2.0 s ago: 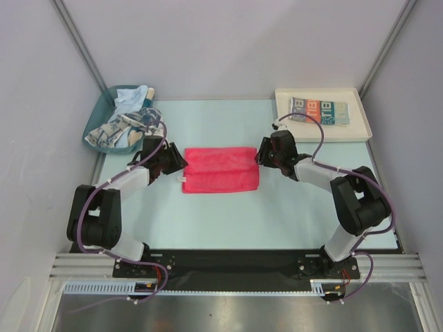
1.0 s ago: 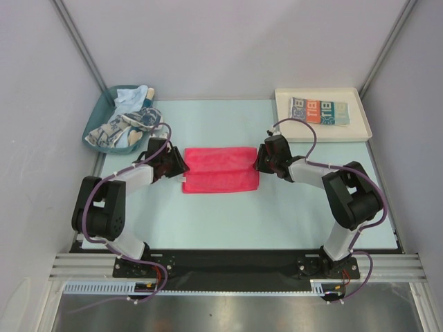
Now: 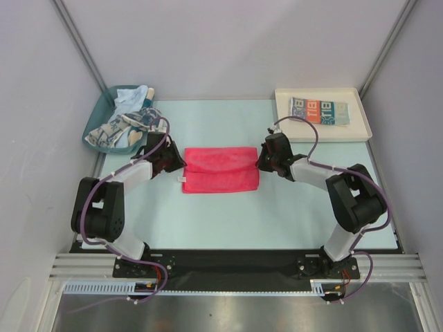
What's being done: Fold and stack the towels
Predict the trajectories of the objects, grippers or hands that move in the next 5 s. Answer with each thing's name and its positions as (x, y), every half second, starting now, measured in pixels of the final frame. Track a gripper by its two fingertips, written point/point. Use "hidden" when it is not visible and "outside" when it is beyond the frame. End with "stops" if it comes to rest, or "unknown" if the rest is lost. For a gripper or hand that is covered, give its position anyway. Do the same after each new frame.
red towel: (221, 170) (221, 172) (221, 173) (221, 174) (221, 174) (221, 174) (221, 174) (221, 174) (228, 167) (248, 147) (266, 123)
robot's left gripper: (186, 164)/(186, 164) (183, 160)/(183, 160) (182, 172)/(182, 172) (184, 181)/(184, 181) (183, 178)/(183, 178) (180, 187)/(185, 185) (179, 178)/(184, 176) (180, 178)/(185, 177) (180, 176)/(184, 175) (178, 179)/(182, 178) (179, 179)/(182, 179)
robot's right gripper: (257, 164)/(257, 164) (260, 157)/(260, 157) (261, 172)/(261, 172) (260, 181)/(260, 181) (259, 180)/(259, 180) (255, 184)/(266, 185) (253, 174)/(262, 175) (246, 175)/(252, 175) (254, 166)/(254, 166) (274, 129)/(274, 129) (292, 102)/(292, 102)

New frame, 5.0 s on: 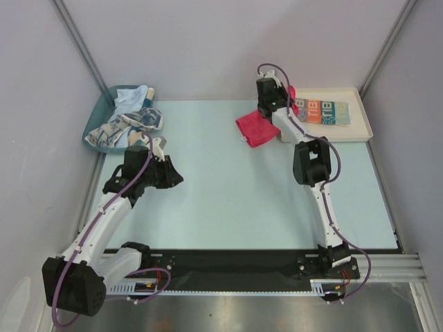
red towel: (267, 121) (290, 111) (305, 107) (315, 110) stops
blue and cream patterned towel: (125, 127) (125, 127) (125, 127) (125, 127) (125, 127) (125, 127) (125, 127) (125, 127) (135, 113) (173, 110) (212, 156)
robot's left gripper: (179, 179)/(182, 179) (179, 179)/(182, 179) (179, 180)/(182, 180) (180, 181)/(183, 181) (175, 165)/(180, 164) (129, 121)/(138, 112) (137, 121)/(143, 113) (141, 124)/(145, 119) (147, 90)/(147, 90) (166, 30)/(166, 30) (205, 124)/(205, 124)
robot's right gripper: (293, 101)/(293, 101) (318, 95)/(318, 95) (334, 92)/(334, 92) (339, 95)/(353, 93) (324, 89)/(347, 93) (269, 130)/(290, 133) (263, 130)/(283, 133) (262, 130)/(282, 133) (261, 129)/(280, 132) (256, 126)/(275, 129) (254, 141)/(273, 144)

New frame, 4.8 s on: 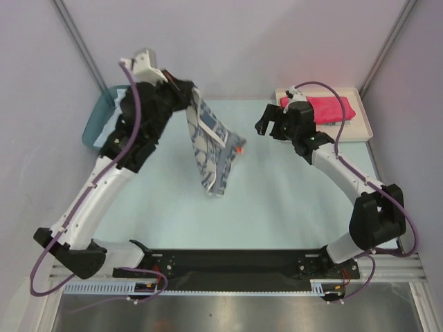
blue and cream patterned towel: (213, 147) (210, 175) (210, 180) (210, 178) (210, 178) (211, 178) (212, 178) (214, 172) (215, 162) (201, 173) (216, 177)
robot's left gripper: (191, 81)/(191, 81) (209, 141)/(209, 141) (194, 151)/(194, 151) (191, 150)/(191, 150) (191, 152)/(191, 152) (190, 153)/(190, 153) (188, 158)/(188, 158) (183, 151)/(183, 151) (176, 144)/(176, 144) (153, 143)/(153, 143) (161, 137)/(161, 137)
robot's right gripper: (256, 126)/(276, 129) (239, 170)/(257, 169) (215, 174)/(230, 170) (218, 168)/(231, 166) (220, 166)/(230, 166) (219, 166)/(228, 168) (221, 164)/(222, 164) (235, 148)/(235, 148) (247, 133)/(247, 133) (267, 128)/(267, 128) (261, 122)/(261, 122)

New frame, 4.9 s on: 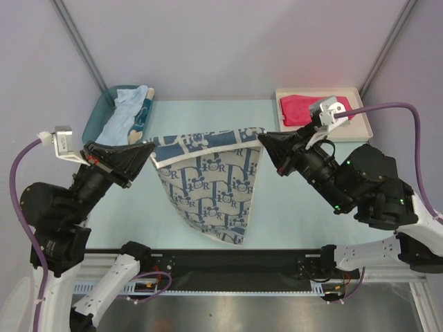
blue and cream patterned towel: (211, 180) (235, 166) (231, 160) (230, 163) (230, 168) (230, 169) (230, 169) (230, 171) stops
robot's left gripper: (155, 140)/(155, 140) (199, 120)/(199, 120) (203, 104)/(203, 104) (203, 141)/(203, 141) (203, 155)/(204, 155) (206, 168)/(209, 165) (206, 168)/(206, 168) (204, 162)/(204, 162) (200, 175)/(200, 175) (201, 180)/(201, 180) (201, 185)/(201, 185)
robot's right gripper: (260, 132)/(260, 132) (266, 106)/(266, 106) (258, 108)/(258, 108) (259, 137)/(259, 137) (259, 156)/(259, 156) (260, 162)/(262, 162) (261, 163)/(261, 163) (261, 156)/(261, 156) (261, 171)/(261, 171) (262, 172)/(262, 172) (263, 181)/(263, 181)

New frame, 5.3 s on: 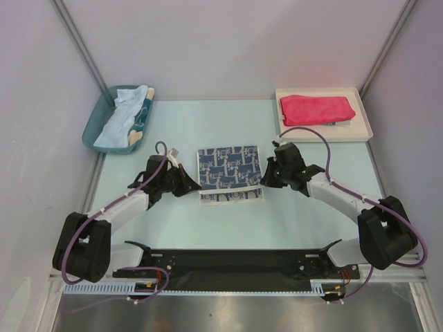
robot's left gripper: (200, 188)/(200, 188) (200, 194)/(200, 194) (201, 200)/(201, 200) (200, 200)/(203, 199) (194, 165)/(202, 162) (196, 157)/(203, 155) (196, 157)/(202, 156) (198, 155)/(203, 154) (202, 152)/(202, 152) (201, 146)/(201, 146) (200, 159)/(200, 159)
robot's right gripper: (262, 182)/(262, 182) (261, 191)/(261, 191) (262, 197)/(262, 197) (258, 200)/(266, 201) (260, 159)/(270, 162) (255, 155)/(263, 157) (255, 151)/(262, 152) (256, 151)/(258, 151) (258, 150)/(258, 150) (262, 145)/(262, 145) (263, 156)/(263, 156)

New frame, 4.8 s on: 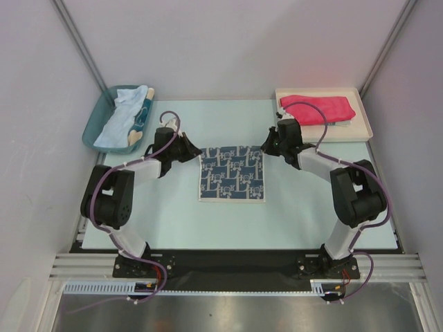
blue and cream patterned towel: (232, 174) (232, 180) (232, 184) (232, 186) (232, 187) (232, 187) (232, 187) (231, 187) (235, 178) (246, 154) (257, 131)
robot's left gripper: (200, 151)/(200, 151) (201, 165)/(201, 165) (200, 171)/(200, 171) (200, 180)/(200, 180) (199, 184)/(200, 184) (194, 181)/(198, 181) (205, 190)/(209, 190) (204, 196)/(207, 196) (205, 195)/(207, 195) (200, 168)/(203, 168) (192, 178)/(196, 178)
robot's right gripper: (263, 147)/(263, 147) (264, 163)/(264, 163) (264, 169)/(264, 169) (264, 177)/(264, 177) (264, 180)/(264, 180) (262, 182)/(268, 183) (262, 185)/(271, 186) (255, 187)/(266, 188) (254, 187)/(254, 187) (261, 164)/(261, 164) (278, 118)/(278, 118)

